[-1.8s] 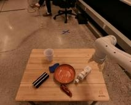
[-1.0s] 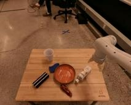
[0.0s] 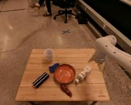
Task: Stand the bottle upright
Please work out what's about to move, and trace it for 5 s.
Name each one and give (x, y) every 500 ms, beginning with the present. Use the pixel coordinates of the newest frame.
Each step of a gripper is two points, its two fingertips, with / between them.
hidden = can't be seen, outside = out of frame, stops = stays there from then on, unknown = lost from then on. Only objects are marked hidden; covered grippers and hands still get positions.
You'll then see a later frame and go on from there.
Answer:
clear plastic bottle: (83, 74) (83, 74) (83, 74) (83, 74) (83, 74) (83, 74) (83, 74) (83, 75) (83, 74) (85, 72) (87, 69)
robot's right gripper: (99, 70)/(87, 62) (99, 70)/(87, 62) (95, 71)/(85, 62) (91, 73)/(81, 65) (89, 75)/(80, 66) (86, 77)/(76, 69) (86, 77)/(77, 70) (85, 76)/(79, 71) (82, 74)/(81, 73) (83, 72)/(83, 71) (85, 69)/(84, 69)

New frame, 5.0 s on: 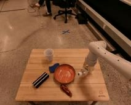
clear plastic bottle: (87, 69) (91, 69) (93, 70) (91, 68) (89, 66) (87, 67) (86, 67) (87, 68) (88, 69) (88, 69) (88, 71)
robot's right gripper: (85, 69)/(84, 69) (89, 68)/(88, 68) (91, 69)/(91, 68) (88, 66)/(88, 65) (87, 65)/(87, 64) (85, 65)/(85, 64) (85, 66)/(85, 65) (87, 67)/(87, 66) (88, 68)/(88, 67) (88, 68)/(88, 68) (88, 69)/(88, 68)

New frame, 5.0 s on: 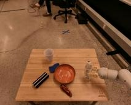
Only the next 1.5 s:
clear plastic bottle: (88, 71) (88, 71) (88, 73) (88, 75)
robot's right gripper: (88, 69)/(88, 68) (87, 70)/(88, 67) (86, 76)/(89, 66) (87, 78)/(90, 66)

